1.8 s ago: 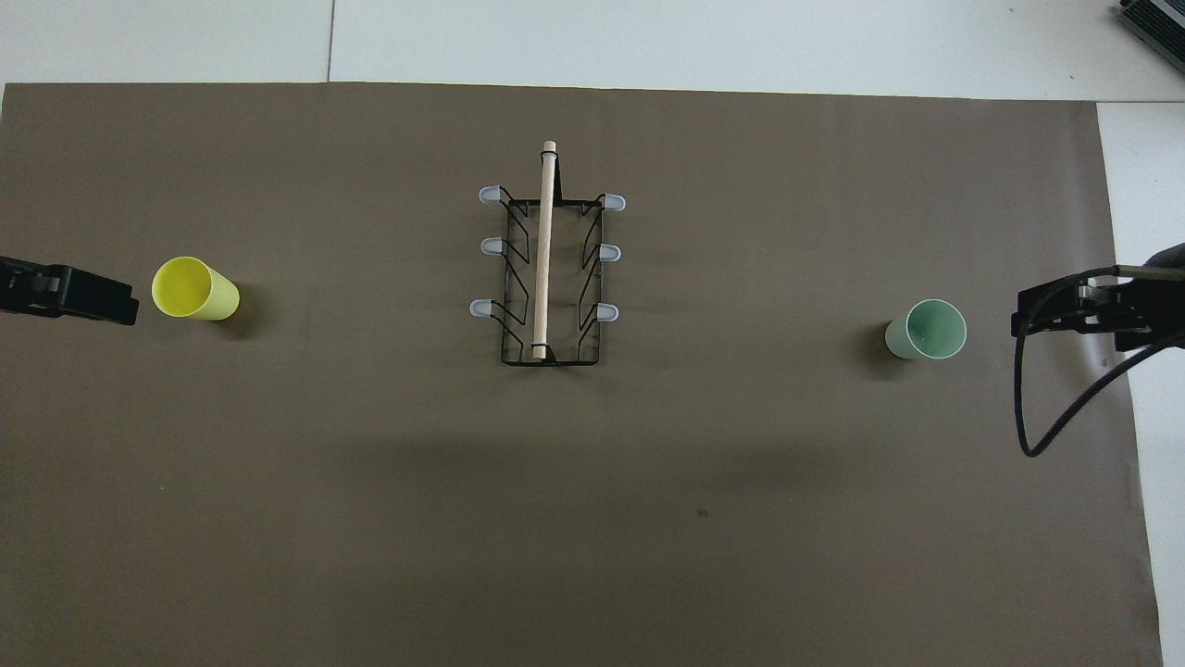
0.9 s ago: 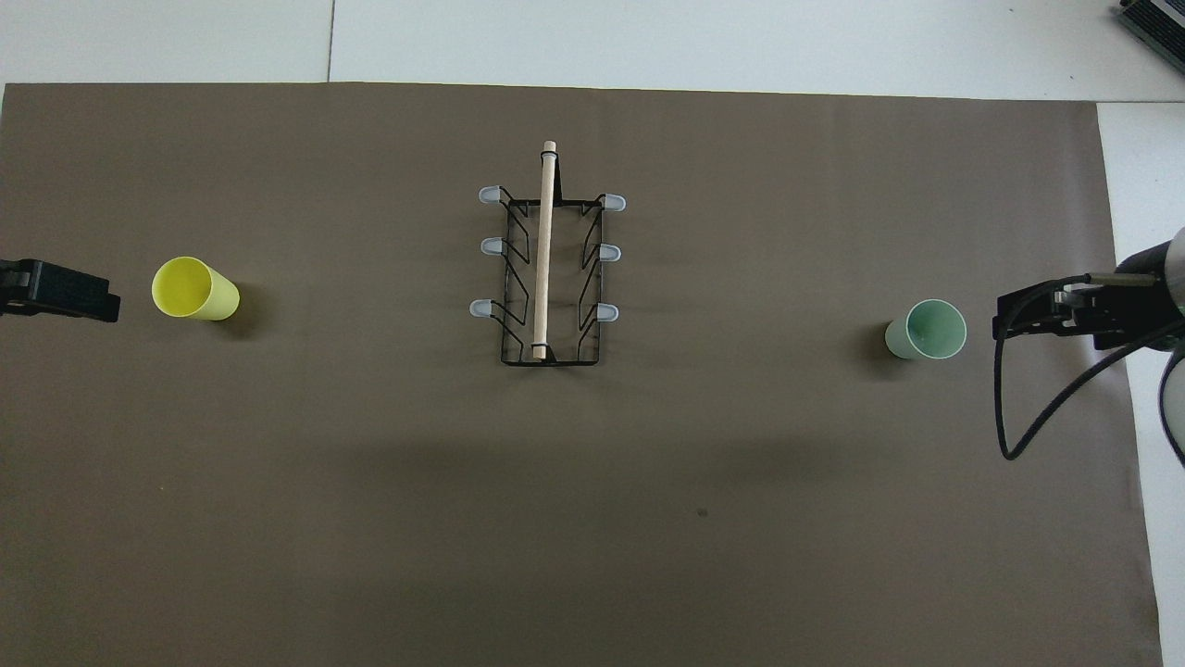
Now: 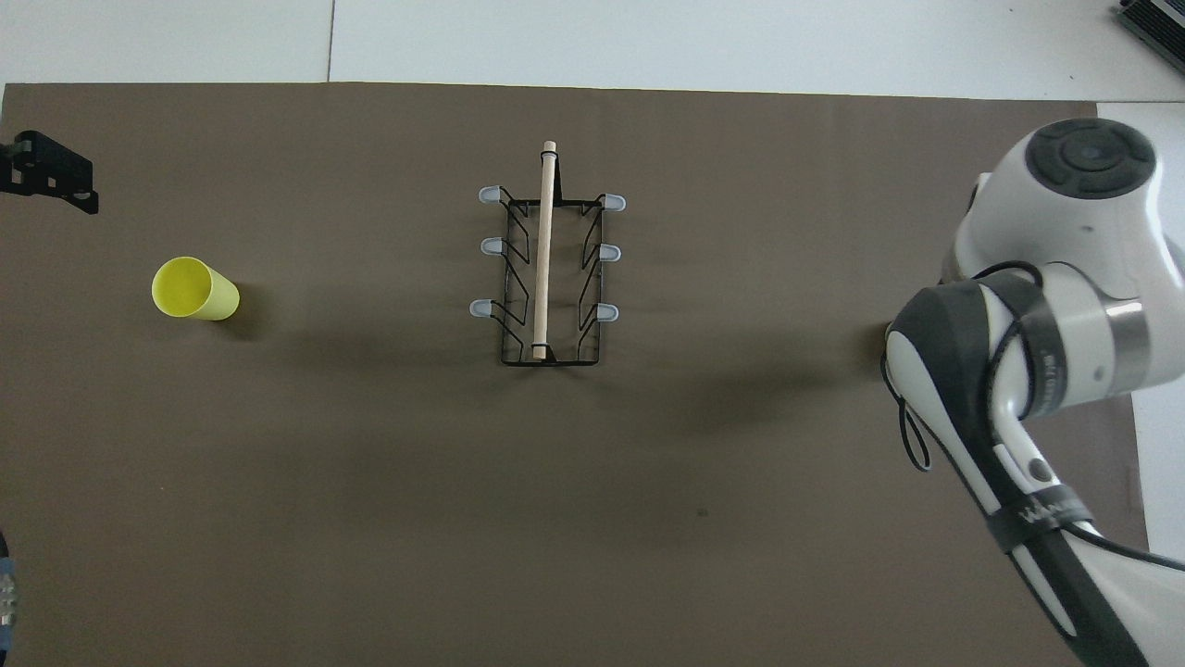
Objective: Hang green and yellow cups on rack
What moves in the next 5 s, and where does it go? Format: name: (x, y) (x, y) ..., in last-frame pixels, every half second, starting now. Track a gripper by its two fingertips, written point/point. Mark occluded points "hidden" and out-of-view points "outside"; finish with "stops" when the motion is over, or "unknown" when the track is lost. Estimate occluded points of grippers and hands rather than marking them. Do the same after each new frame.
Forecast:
pale green cup: hidden hidden (926, 330) (926, 330) (926, 330) (934, 333) (937, 332) (938, 328) (941, 326) hidden (881, 296)
robot's left gripper: (84, 199)/outside (43, 171)/outside (39, 198)/(0, 268) (64, 244)/(54, 317) (79, 245)/(96, 310) (119, 275)/(146, 330) (156, 288)/(193, 337) (172, 276)/(213, 321) (166, 269)/(211, 315) (197, 262)/(242, 305) (195, 259)/(239, 301)
robot's right gripper: (981, 316)/(913, 355) (923, 289)/(908, 357) (908, 301)/(930, 366) (893, 312)/(921, 375) (891, 318)/(912, 382) (907, 311)/(926, 375) (912, 307)/(930, 371) (922, 297)/(940, 360) (933, 301)/(945, 348) (954, 296)/(946, 343) (915, 283)/(895, 328)

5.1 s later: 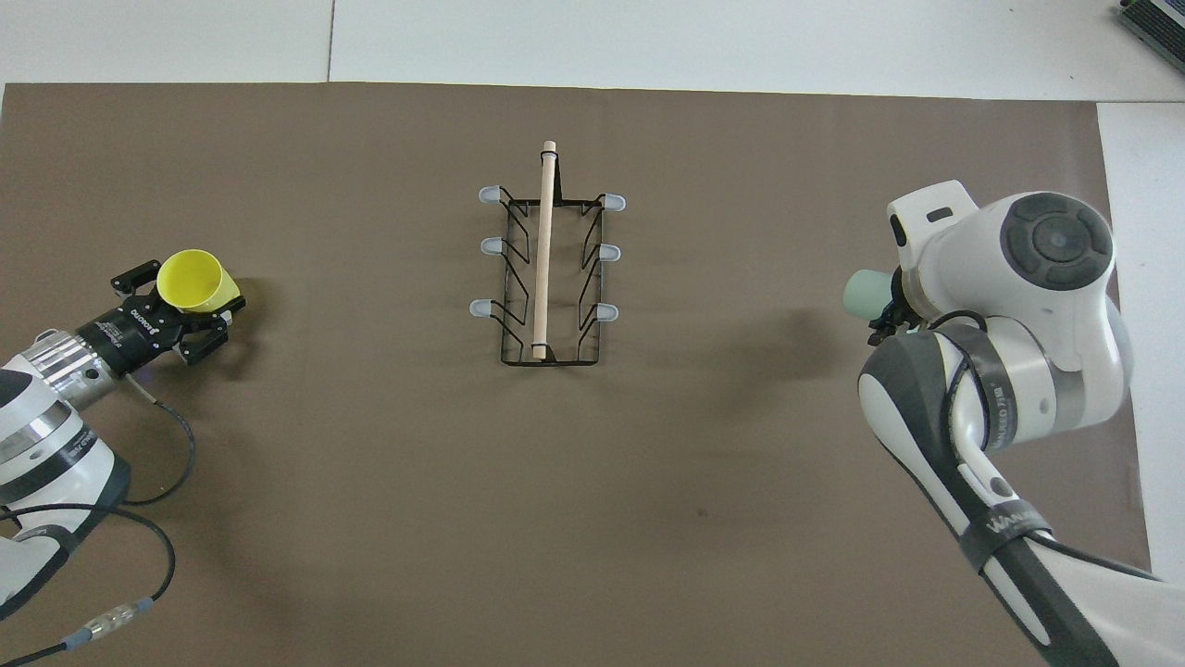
yellow cup: (198, 282) (186, 277) (141, 263) (85, 263) (52, 259) (68, 260) (137, 263) (180, 271) (223, 279) hidden (304, 304)
pale green cup: (881, 296) (838, 265) (784, 229) (738, 217) (690, 238) (636, 264) (624, 268) (613, 278) (601, 288) (598, 294) (598, 299)
robot's left gripper: (199, 260)/(239, 297) (189, 252)/(223, 283) (150, 241)/(186, 278) (90, 234)/(126, 282) (46, 223)/(67, 282) (68, 222)/(71, 284) (129, 221)/(118, 282) (177, 242)/(155, 301) (217, 253)/(194, 312) (273, 268)/(248, 325) (312, 270)/(290, 327)
robot's right gripper: (904, 279)/(883, 323) (842, 239)/(813, 283) (797, 219)/(771, 263) (745, 202)/(713, 246) (695, 216)/(660, 257) (641, 248)/(606, 287) (627, 254)/(593, 292) (603, 275)/(570, 313) stops

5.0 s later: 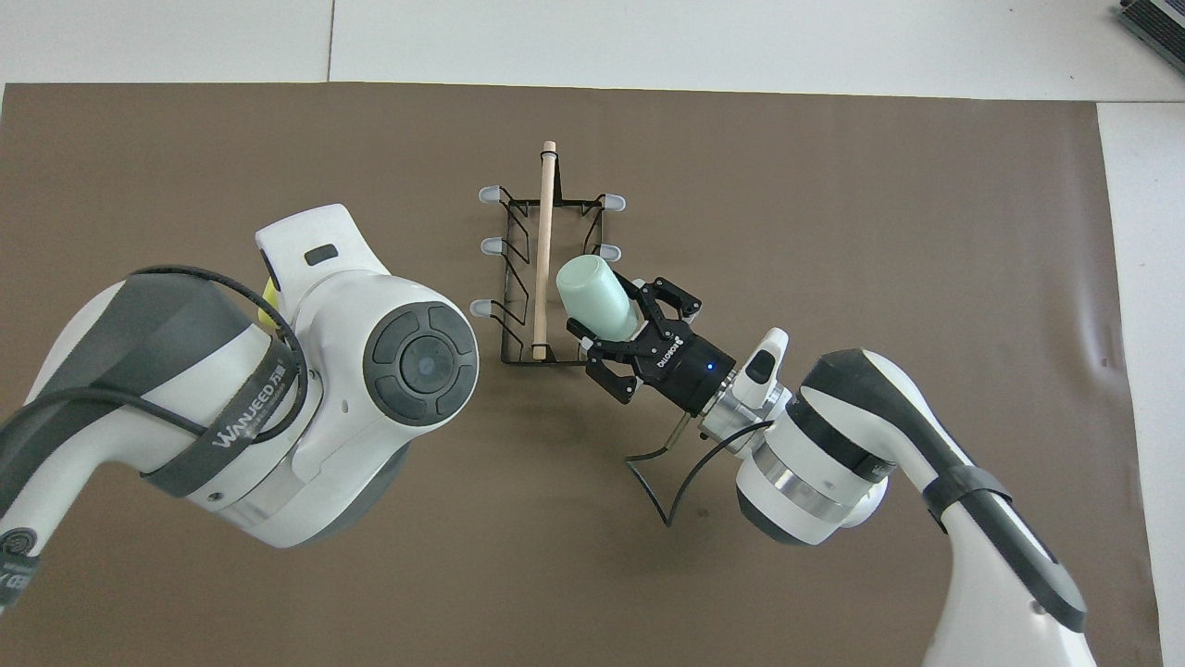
yellow cup: (300, 304) (342, 305) hidden (417, 285) (437, 297) (457, 307) (470, 314) (478, 316) (494, 311) hidden (494, 311)
robot's left gripper: (309, 270)/(286, 327) (348, 279)/(325, 334) (377, 280)/(354, 334) (417, 262)/(396, 312) (442, 274)/(421, 323) (455, 280)/(433, 328) (467, 281)/(442, 333) (499, 275)/(465, 345) (489, 270)/(453, 342) (413, 235)/(365, 310) (302, 199)/(231, 265)
robot's right gripper: (607, 279)/(572, 319) (620, 273)/(574, 326) (708, 226)/(655, 280) (822, 188)/(772, 249) (911, 187)/(867, 253) (1015, 177)/(963, 243) (1054, 198)/(991, 252) (1060, 252)/(983, 286) (1069, 307)/(977, 316) (1156, 343)/(1062, 327) (1161, 341)/(1063, 331)

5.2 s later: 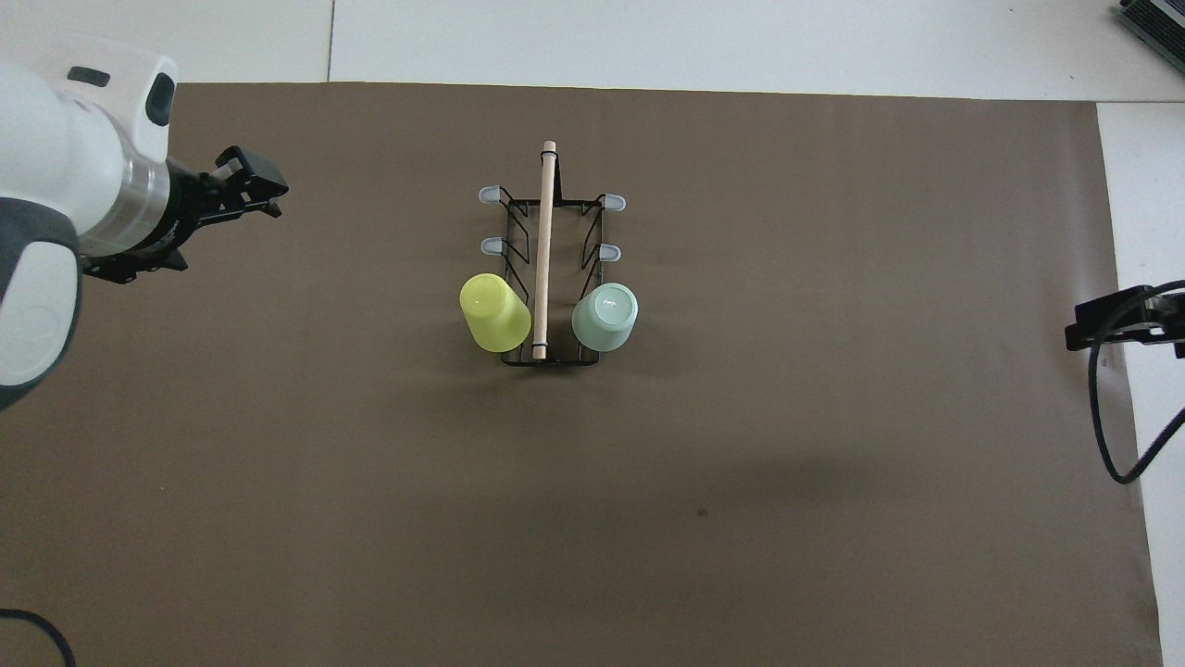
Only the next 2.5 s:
robot's left gripper: (266, 205)/(180, 256) (167, 252)/(76, 273) (161, 273)/(58, 287) (117, 292)/(10, 304) (115, 311)/(6, 316) (113, 316)/(4, 321)
robot's right gripper: (1177, 345)/(1076, 338) (1170, 341)/(1070, 336) (1161, 342)/(1060, 334) (1140, 342)/(1041, 334) (1127, 343)/(1027, 335) (1125, 343)/(1026, 335)

